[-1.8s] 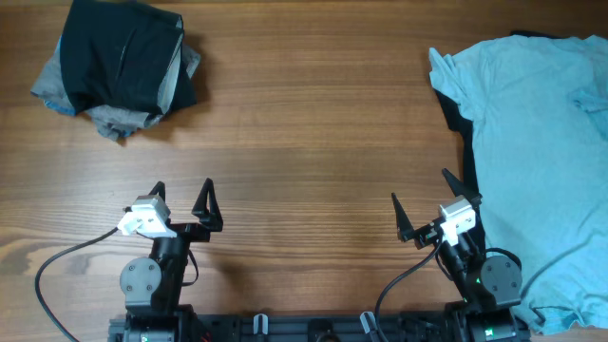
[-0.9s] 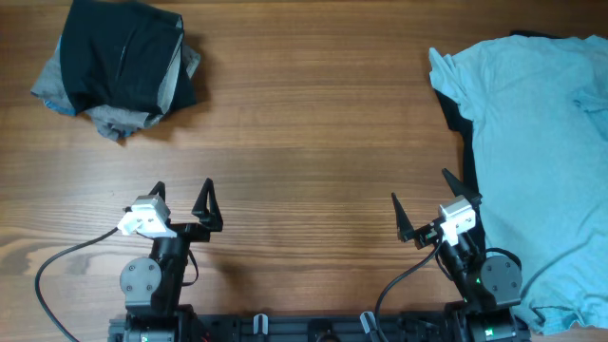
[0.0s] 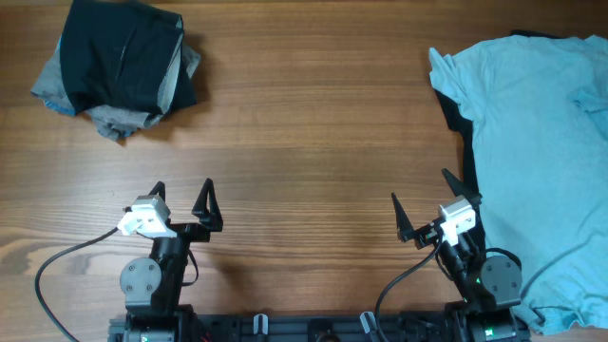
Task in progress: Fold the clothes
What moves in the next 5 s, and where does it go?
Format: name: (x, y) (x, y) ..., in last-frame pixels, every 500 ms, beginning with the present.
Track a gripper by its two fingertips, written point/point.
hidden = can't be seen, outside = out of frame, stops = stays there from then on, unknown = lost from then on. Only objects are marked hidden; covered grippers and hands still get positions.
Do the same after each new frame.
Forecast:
robot's left gripper: (161, 184)/(205, 181) (161, 184)/(205, 181) (161, 184)/(205, 181) (161, 182)/(205, 180) (140, 165)/(189, 163) (143, 101)/(192, 86) (161, 125)/(206, 109) (162, 126)/(207, 110) (165, 127)/(210, 111) stops
robot's right gripper: (394, 197)/(442, 174) (394, 197)/(442, 174) (394, 197)/(442, 174) (391, 199)/(439, 174) (389, 198)/(430, 173) (375, 110)/(418, 105) (435, 76)/(464, 88) (444, 75)/(463, 81) (464, 69)/(464, 69) (493, 52)/(495, 53) (461, 90)/(490, 94)

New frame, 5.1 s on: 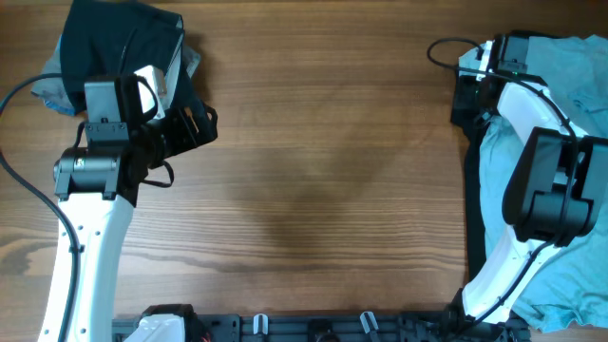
light blue t-shirt: (547, 174) (547, 174) (547, 174) (547, 174) (552, 175) (519, 165) (364, 119) (369, 104) (436, 124) (502, 145) (515, 161)
black garment: (515, 161) (515, 161) (515, 161) (515, 161) (519, 168) (486, 164) (335, 119) (356, 124) (404, 151) (451, 178) (485, 194)
robot's left gripper: (168, 132)/(212, 115) (169, 134)/(213, 117) (172, 135)/(215, 119) (173, 136)/(215, 119) (173, 136)/(216, 120) (158, 107)/(205, 91) (95, 110)/(155, 91) (108, 105)/(165, 87) (124, 99)/(178, 83) stops
robot's right gripper: (464, 92)/(490, 95) (466, 96)/(490, 97) (470, 77)/(505, 76) (476, 88)/(502, 89) (487, 91)/(487, 91) (529, 12)/(530, 12) (239, 145)/(239, 144) outside outside (527, 36)/(528, 37) (372, 27)/(374, 26)

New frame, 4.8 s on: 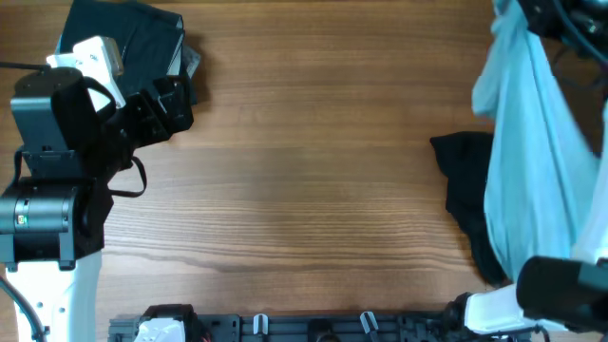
light blue t-shirt: (541, 157) (474, 167) (407, 178) (380, 182) (369, 179) (343, 176) (337, 175) stops
black garment: (480, 195) (494, 193) (507, 191) (513, 190) (513, 190) (513, 190) (525, 195) (541, 202) (556, 209) (567, 207) (579, 205)
robot's left gripper: (128, 100)/(182, 85) (125, 99)/(179, 83) (194, 86)/(241, 89) (301, 110)/(313, 115) (264, 114)/(266, 114) (193, 120)/(195, 119) (186, 98)/(203, 92) (191, 113)/(210, 107) (204, 113)/(227, 107) stops
robot's right gripper: outside (240, 146)/(257, 128) (401, 60)/(429, 64) (448, 71)/(475, 84) (450, 83)/(481, 97) (475, 104)/(498, 118) (467, 166)/(475, 172) outside (541, 156)/(549, 168) (562, 201)/(563, 202) outside

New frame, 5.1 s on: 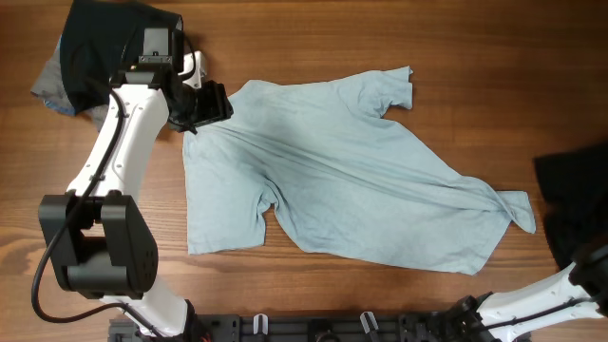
light blue t-shirt: (337, 175) (337, 175) (337, 175) (339, 179) (340, 183) (340, 184) (340, 183) (346, 177) (354, 168) (361, 160) (346, 156)
robot's left gripper: (205, 118)/(231, 111) (240, 103)/(261, 103) (285, 94)/(297, 98) (275, 138)/(286, 140) (266, 172)/(282, 173) (270, 143)/(295, 145) (273, 116)/(301, 119) (270, 108)/(302, 112) (272, 98)/(302, 103) (285, 107)/(285, 107) (206, 111)/(206, 111)
robot's right gripper: outside (487, 87)/(500, 97) (419, 100)/(436, 109) (410, 95)/(432, 103) (405, 69)/(428, 73) (380, 76)/(401, 79) (376, 84)/(376, 84) (455, 1)/(455, 1) (451, 52)/(488, 69) (432, 74)/(463, 92) (435, 113)/(471, 135)

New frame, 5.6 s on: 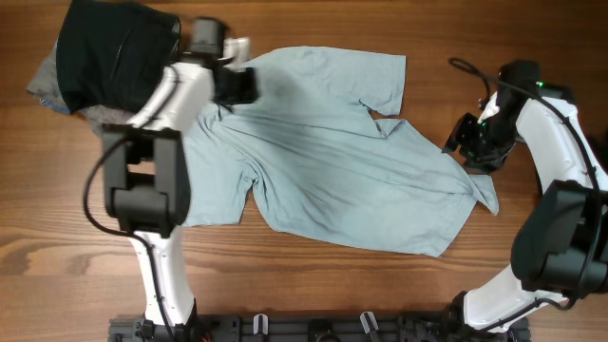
light blue t-shirt: (328, 152) (326, 151) (311, 148) (296, 146) (290, 144) (290, 144) (290, 144) (303, 124) (306, 119) (306, 122) (298, 116)
robot's left gripper: (261, 90)/(266, 90) (298, 81)/(301, 82) (222, 51)/(226, 49) (245, 55)/(260, 51) (240, 50)/(257, 47) (248, 56)/(267, 54) (247, 59)/(266, 58) (245, 66)/(266, 65) (243, 82)/(266, 80) (252, 108)/(276, 107) (252, 104)/(277, 104)
robot's right gripper: (443, 150)/(464, 163) (437, 152)/(460, 168) (435, 144)/(456, 157) (430, 146)/(457, 161) (442, 152)/(460, 161) (436, 149)/(452, 169) (442, 148)/(442, 148) (535, 26)/(543, 62) (467, 136)/(487, 163) (443, 146)/(443, 146) (453, 71)/(475, 89)

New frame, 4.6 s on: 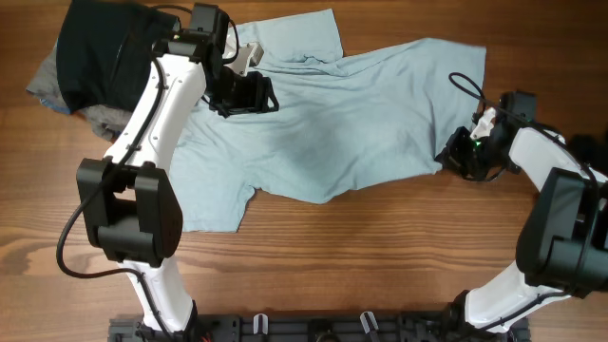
light blue t-shirt: (306, 123) (296, 115) (297, 115) (297, 116) (297, 115) (297, 115) (299, 114) (301, 111) (301, 110) (305, 109) (312, 118)
robot's left gripper: (252, 108)/(276, 107) (252, 104)/(278, 104) (258, 114)/(283, 114) (257, 113)/(285, 115) (257, 109)/(285, 111) (257, 109)/(285, 111) (257, 106)/(285, 109) (257, 107)/(286, 109) (255, 106)/(285, 109) (252, 108)/(283, 110) (234, 127)/(269, 130)
robot's right gripper: (439, 157)/(439, 158) (452, 89)/(470, 104) (409, 114)/(429, 124) (412, 118)/(413, 119) (410, 103)/(438, 121) (408, 115)/(408, 115) (421, 55)/(441, 68) (429, 107)/(436, 111) (422, 101)/(430, 106) (463, 115)/(463, 115) (509, 153)/(543, 186)

